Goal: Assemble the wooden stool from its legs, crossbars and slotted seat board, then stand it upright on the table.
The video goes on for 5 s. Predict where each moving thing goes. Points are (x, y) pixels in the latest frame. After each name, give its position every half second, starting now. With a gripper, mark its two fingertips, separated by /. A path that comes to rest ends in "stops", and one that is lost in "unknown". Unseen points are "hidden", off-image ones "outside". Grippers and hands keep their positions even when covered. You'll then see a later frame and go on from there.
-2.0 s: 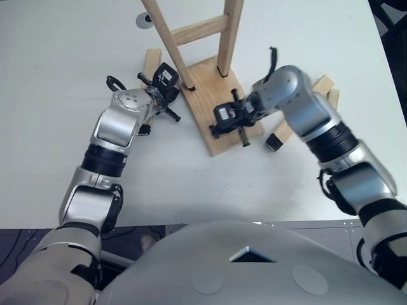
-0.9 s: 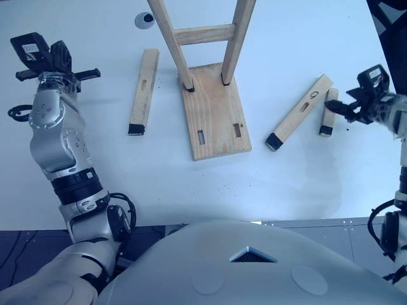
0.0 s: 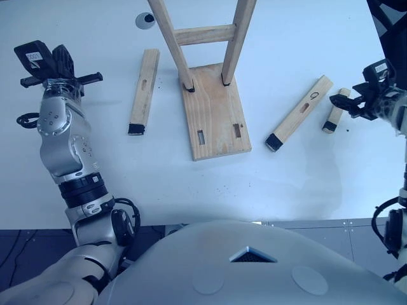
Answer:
short wooden crossbar: (337, 111) (339, 114) (342, 108) hidden hidden hidden hidden hidden hidden (116, 64) (119, 65)
left gripper: (55, 47)/(62, 44) (57, 50)/(64, 47) (55, 48)/(62, 45) outside outside outside outside outside outside (89, 48)/(100, 41) (104, 53)/(117, 51)
right gripper: (329, 98)/(352, 87) (325, 122)/(347, 114) (340, 121)/(350, 117) outside outside outside outside outside outside outside outside

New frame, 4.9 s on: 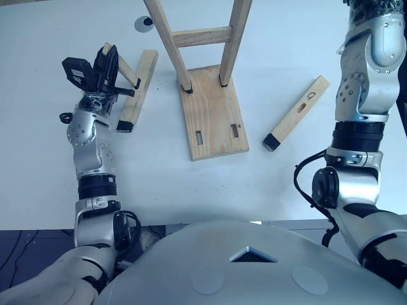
plain wooden leg: (138, 91) (128, 89) (128, 89) (127, 88) (118, 83) hidden hidden hidden hidden (280, 44) (275, 76)
short wooden crossbar: (121, 65) (108, 64) (108, 64) (108, 64) (98, 60) hidden hidden hidden hidden (223, 20) (224, 85)
left gripper: (102, 48)/(114, 44) (109, 73)/(127, 77) (113, 93)/(132, 96) (117, 114)/(136, 115) (104, 104)/(122, 105) outside outside outside outside outside outside

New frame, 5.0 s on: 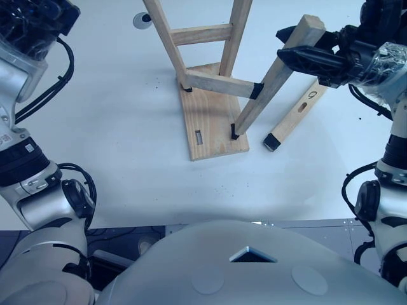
plain wooden leg: (275, 76) (270, 80) (263, 95) (262, 102) stops
wooden leg with pen mark: (299, 113) (299, 113) (299, 113) (299, 113) (299, 113) (299, 113) (293, 114) (293, 111) (294, 107) (295, 102) (297, 95)
short wooden crossbar: (224, 85) (218, 95) (213, 110) (211, 115) stops
left gripper: outside outside outside outside (31, 0)/(43, 0) (33, 39)/(40, 36) (46, 64)/(51, 60) (51, 64)/(56, 60) (53, 60)/(59, 56) (53, 56)/(58, 52) (39, 55)/(44, 50)
right gripper: (277, 53)/(276, 34) (267, 71)/(265, 45) (258, 99)/(255, 72) (255, 123)/(257, 96) (287, 94)/(294, 69) (287, 101)/(300, 83) (292, 113)/(314, 108) (288, 98)/(311, 93) (281, 77)/(302, 67) (277, 65)/(297, 51) (288, 85)/(307, 74)

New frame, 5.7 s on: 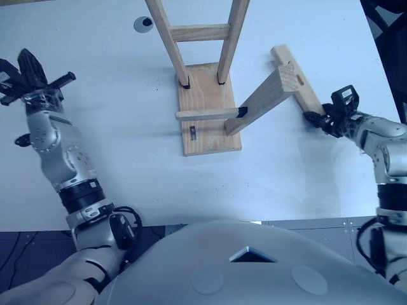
slotted wooden seat board: (209, 108) (209, 108) (209, 108) (209, 108) (209, 108) (209, 108) (209, 108) (210, 109) (210, 109) (210, 105) (213, 89)
plain wooden leg: (262, 102) (262, 102) (262, 102) (262, 102) (262, 102) (262, 101) (262, 99) (263, 97) (261, 99) (260, 95) (261, 67)
wooden leg with pen mark: (300, 85) hidden hidden hidden hidden (130, 28) (130, 59) (143, 89) (153, 97) (161, 100) (167, 82)
short wooden crossbar: (211, 114) (211, 114) (211, 114) (211, 114) (211, 114) (211, 114) (212, 113) (213, 111) (212, 112) (211, 107) (215, 84)
left gripper: (19, 53)/(25, 48) outside outside outside outside outside (78, 11)/(92, 14) (129, 59)/(136, 73) (148, 74)/(152, 96) (163, 82)/(167, 110) (167, 64)/(175, 91)
right gripper: (304, 114)/(321, 105) outside outside outside outside (299, 63)/(277, 31) (266, 100)/(258, 71) (267, 94)/(261, 67) (264, 98)/(258, 71) (261, 102)/(256, 74) outside

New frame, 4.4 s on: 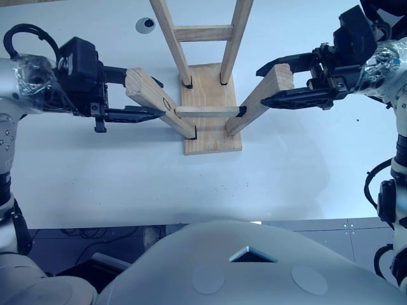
slotted wooden seat board: (210, 109) (212, 92) (214, 75) (215, 73) (216, 74) (218, 73) (217, 74) (210, 77) (203, 79) stops
plain wooden leg: (259, 100) (261, 73) (262, 45) (265, 42) (269, 43) (272, 39) (271, 38) (261, 40) (252, 41) stops
wooden leg with pen mark: (160, 104) (166, 86) (172, 68) (177, 63) (184, 60) (193, 53) (194, 50) (181, 51) (170, 50) (174, 67) (174, 67)
short wooden crossbar: (211, 112) (215, 89) (219, 66) (220, 64) (225, 63) (234, 57) (235, 55) (224, 57) (214, 58) (213, 66) (214, 66)
left gripper: (163, 86)/(166, 114) (166, 68)/(173, 94) (170, 49)/(181, 75) (174, 45)/(186, 70) (181, 40)/(194, 64) (193, 30)/(205, 54) (195, 23)/(207, 46) (181, 20)/(194, 44) (172, 18)/(186, 42) (175, 43)/(186, 65) (176, 43)/(186, 67)
right gripper: (261, 102)/(256, 74) outside outside outside (205, 62)/(200, 46) outside outside outside outside outside outside

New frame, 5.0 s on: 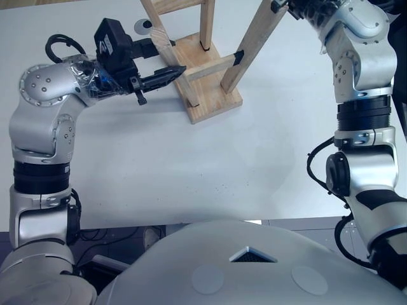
slotted wooden seat board: (202, 78) (189, 81) (188, 81) (188, 81) (186, 83) (187, 80) (187, 77) (195, 76) (195, 76) (194, 81) (194, 85)
plain wooden leg: (253, 43) (237, 50) (235, 51) (234, 51) (230, 53) (219, 58) (208, 62) (189, 69) (185, 70) (168, 72) (156, 74)
wooden leg with pen mark: (174, 67) (156, 72) (153, 73) (151, 73) (146, 75) (134, 63) (123, 50) (127, 36) (126, 33) (124, 32) (123, 30)
short wooden crossbar: (214, 66) (198, 72) (194, 73) (193, 74) (189, 78) (178, 73) (168, 69) (159, 60) (157, 58) (148, 57) (141, 56)
left gripper: (176, 43)/(186, 67) (170, 88)/(179, 113) (152, 89)/(164, 110) (157, 131)/(160, 138) (181, 149)/(183, 156) (165, 121)/(168, 128) (148, 93)/(153, 99) (143, 73)/(151, 81) (173, 94)/(185, 109) (177, 95)/(190, 110) (175, 91)/(188, 104)
right gripper: outside outside outside outside (213, 0)/(219, 0) (193, 4)/(199, 0) (174, 8)/(178, 0) (161, 7)/(169, 1) outside outside outside

